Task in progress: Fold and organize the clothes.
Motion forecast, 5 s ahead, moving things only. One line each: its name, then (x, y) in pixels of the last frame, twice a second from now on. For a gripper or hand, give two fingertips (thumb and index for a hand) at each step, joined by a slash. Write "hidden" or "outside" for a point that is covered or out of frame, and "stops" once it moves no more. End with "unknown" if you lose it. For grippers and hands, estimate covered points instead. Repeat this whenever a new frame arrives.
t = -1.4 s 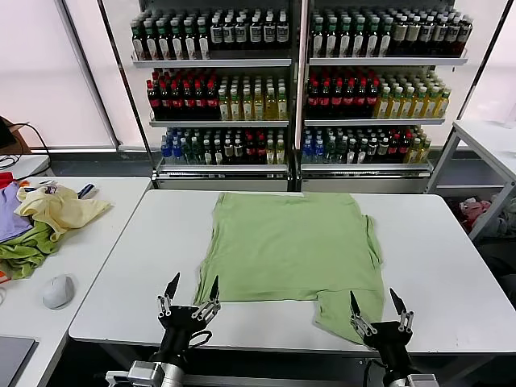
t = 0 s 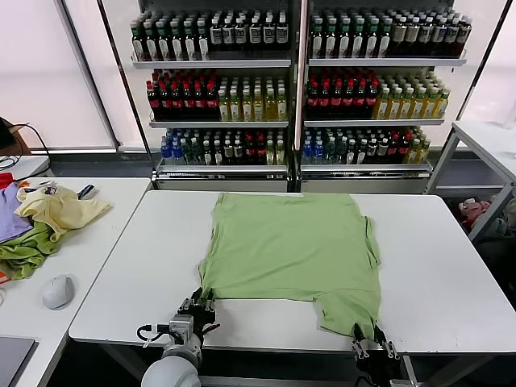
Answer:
light green polo shirt: (294, 254) (294, 247) (294, 240) (294, 234) (292, 234) (292, 234) (292, 234) (292, 234) (292, 235) (293, 246) (292, 266)
gray handheld controller: hidden hidden hidden hidden (514, 153) (514, 159) (511, 165) (510, 167) (514, 165) hidden hidden
human hand: outside outside outside outside (505, 169)/(513, 165) (505, 174)/(513, 170) (499, 181)/(510, 175) (494, 185)/(508, 177) outside outside outside
robot's left gripper: (200, 296)/(208, 296) (210, 300)/(212, 300) (208, 274)/(209, 274) (213, 260)/(215, 260) (219, 248)/(220, 249) (206, 244)/(221, 247) (194, 253)/(223, 257) (207, 257)/(220, 258) (212, 260)/(214, 260) (209, 268)/(211, 268) (199, 295)/(201, 296)
robot's right gripper: (376, 332)/(359, 332) (372, 320)/(369, 320) (386, 281)/(383, 281) (379, 248)/(377, 248) (367, 239)/(365, 240) (371, 243)/(354, 246) (387, 256)/(357, 258) (379, 265)/(360, 265) (372, 267)/(368, 267) (378, 277)/(375, 277) (387, 302)/(382, 302)

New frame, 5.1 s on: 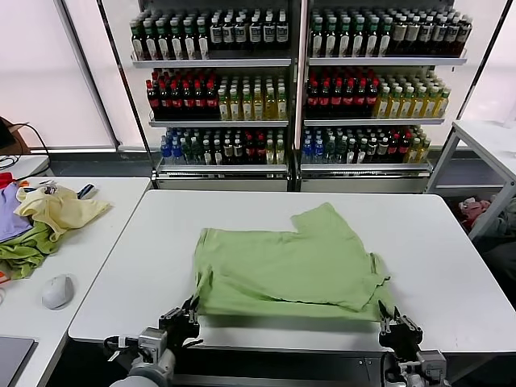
light green polo shirt: (292, 271) (290, 275) (288, 279) (287, 281) (287, 279) (286, 277) (286, 275) (287, 274) (288, 286) (286, 292) (286, 292)
gray handheld controller: hidden hidden (490, 150) (488, 152) (489, 160) (492, 161) (503, 153) (514, 143) (514, 164) (514, 160) hidden
human hand: outside outside (472, 163)/(503, 140) (470, 165)/(499, 142) (474, 175)/(500, 148) (479, 176)/(503, 149) (493, 172)/(509, 155) (509, 167)/(514, 161) (503, 183)/(513, 177) (509, 177)/(514, 173) outside
robot's left gripper: (194, 299)/(199, 299) (165, 285)/(191, 288) (173, 258)/(204, 260) (186, 237)/(214, 239) (194, 234)/(217, 236) (203, 241)/(210, 242) (204, 243)/(205, 243) (199, 234)/(201, 234) (197, 254)/(199, 255) (196, 267)/(203, 269) (181, 271)/(206, 275)
robot's right gripper: (391, 303)/(381, 304) (406, 281)/(373, 283) (376, 238)/(345, 241) (354, 212)/(327, 215) (348, 209)/(324, 211) (338, 217)/(329, 217) (337, 213)/(335, 213) (350, 207)/(347, 207) (366, 235)/(363, 235) (367, 259)/(364, 259) (378, 267)/(356, 266)

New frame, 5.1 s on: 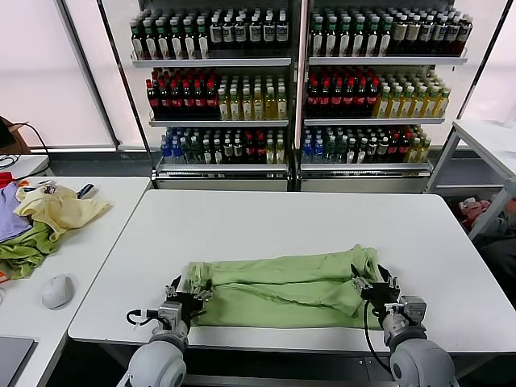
light green polo shirt: (286, 292) (266, 289) (246, 286) (231, 281) (226, 276) (238, 279) (241, 280) (241, 281) (242, 282) (228, 278) (211, 272)
gray handheld controller: hidden hidden hidden (502, 125) hidden hidden hidden hidden (503, 188) (497, 167) (489, 142)
human hand: outside outside outside (478, 148)/(496, 139) outside outside outside outside (492, 206)/(505, 174) (483, 179)/(498, 161) (471, 146)/(490, 145)
robot's left gripper: (179, 276)/(207, 279) (188, 284)/(205, 285) (183, 283)/(185, 283) (131, 247)/(134, 247) (164, 226)/(166, 226) (231, 236)/(232, 236) (262, 248)/(276, 245) (222, 252)/(250, 253) (187, 263)/(215, 263) (196, 276)/(206, 275) (197, 266)/(199, 266)
robot's right gripper: (380, 268)/(354, 267) (384, 268)/(353, 267) (385, 263)/(353, 261) (385, 257)/(353, 256) (385, 257)/(352, 257) (385, 256)/(352, 256) (384, 254)/(352, 254) (384, 251)/(352, 251) stops

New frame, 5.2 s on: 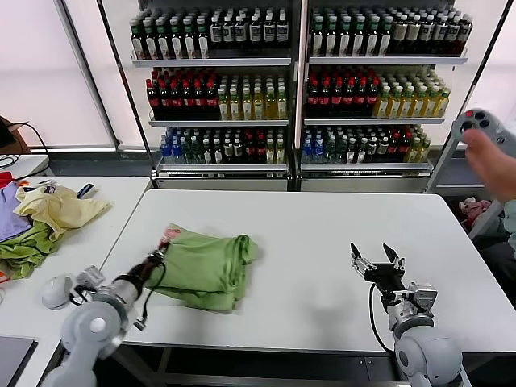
light green polo shirt: (204, 270) (142, 242) (202, 248) (247, 256) (247, 256) (247, 256) (252, 255) (267, 253) (283, 251) (299, 249) (299, 249)
robot's left gripper: (180, 254)/(181, 253) (128, 210)/(129, 209) (217, 230)/(219, 229) (279, 237)/(289, 237) (257, 233)/(285, 234) (202, 243)/(233, 243) (193, 257)/(224, 256) (191, 264)/(223, 264) (189, 267)/(223, 268) (185, 264)/(219, 266) (179, 261)/(214, 263)
robot's right gripper: (386, 248)/(354, 247) (384, 246)/(352, 245) (385, 244)/(352, 243) (387, 239)/(354, 238) (350, 239)/(320, 239) (304, 249)/(277, 250) (294, 251)/(283, 252) (331, 234)/(329, 234) (370, 229)/(350, 233) (393, 245)/(359, 249) (397, 258)/(361, 261)

